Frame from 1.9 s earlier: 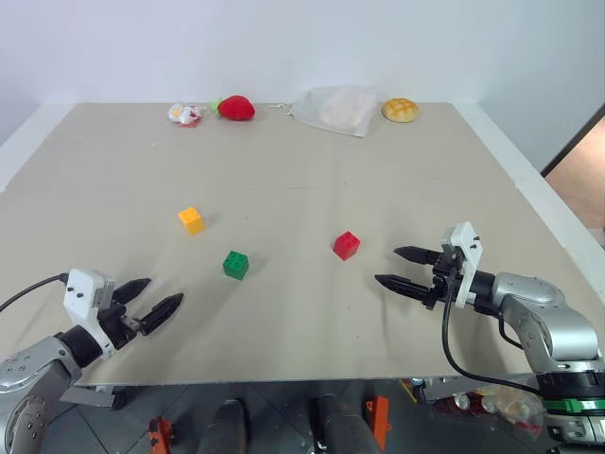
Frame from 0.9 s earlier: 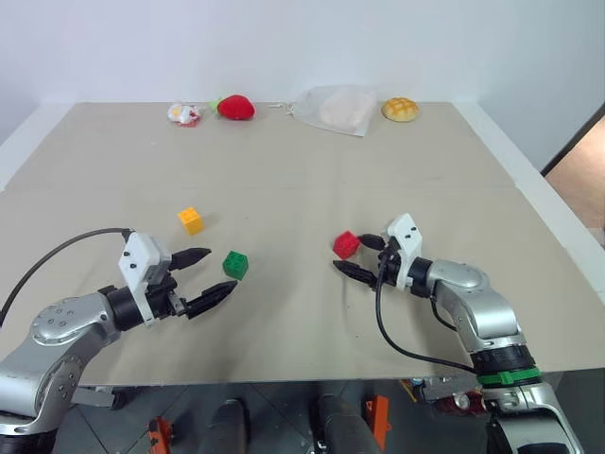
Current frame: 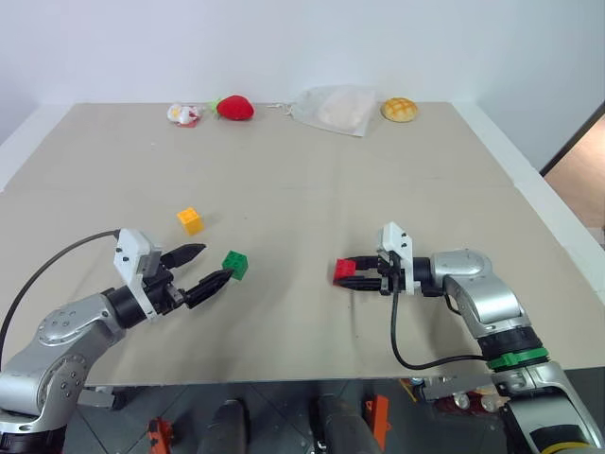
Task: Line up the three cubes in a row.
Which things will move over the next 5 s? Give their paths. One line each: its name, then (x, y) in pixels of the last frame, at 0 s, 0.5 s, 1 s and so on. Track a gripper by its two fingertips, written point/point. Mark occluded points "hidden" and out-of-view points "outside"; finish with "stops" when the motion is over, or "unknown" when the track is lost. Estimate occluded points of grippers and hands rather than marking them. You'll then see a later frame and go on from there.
red cube: (344, 271) (333, 267) (348, 269) (352, 270) (353, 270) (353, 271) (357, 271) stops
green cube: (235, 265) (232, 264) (234, 265) (234, 265) (235, 265) (235, 265) (240, 263) (243, 256) (268, 259) (299, 267) (314, 271)
left gripper: (206, 245)/(233, 270) (207, 253)/(233, 276) (207, 255)/(233, 278) (209, 259)/(235, 281) (208, 269)/(234, 290) (213, 271)/(238, 289) (228, 262)/(253, 280) (236, 256)/(254, 268) (262, 256)/(271, 271) (294, 261)/(298, 278) (309, 264)/(312, 282)
right gripper: (340, 260)/(335, 281) (329, 255)/(324, 278) (341, 257)/(338, 279) (334, 253)/(332, 285) (344, 235)/(346, 276) (368, 184)/(364, 227) (358, 199)/(352, 239) (353, 205)/(345, 245) (363, 223)/(356, 261) (380, 233)/(372, 271) (388, 231)/(376, 268)

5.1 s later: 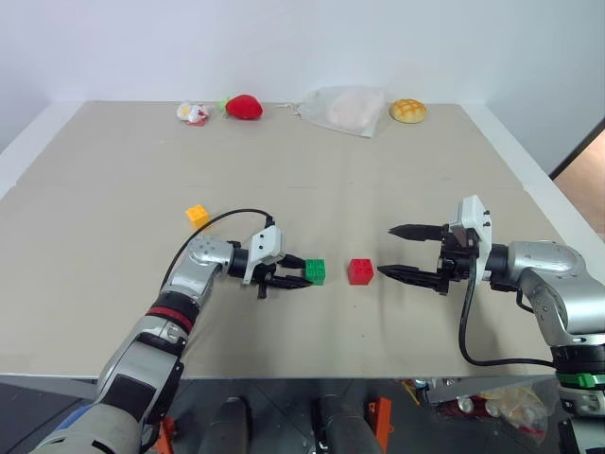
red cube: (360, 271) (350, 270) (346, 269) (348, 269) stops
green cube: (315, 271) (305, 271) (301, 270) (303, 270) (305, 271) stops
yellow cube: (199, 218) (187, 221) (183, 223) (186, 222) (187, 221) (189, 220) (191, 219) (202, 231) (235, 254) (262, 271) (265, 271)
left gripper: (310, 265)/(313, 282) (290, 259)/(293, 289) (228, 253)/(240, 281) (156, 241)/(182, 259) (146, 229)/(173, 245) (169, 220)/(194, 236) (190, 216)/(212, 229) (201, 227)/(216, 239) (232, 248)/(246, 265) (259, 264)/(271, 284) (262, 265)/(274, 285)
right gripper: (388, 231)/(376, 268) (385, 223)/(373, 259) (361, 213)/(351, 253) (319, 205)/(312, 250) (307, 202)/(299, 247) (308, 204)/(299, 249) (309, 205)/(299, 250) (311, 206)/(300, 250) (336, 219)/(327, 260) (358, 230)/(350, 270) (359, 228)/(349, 267)

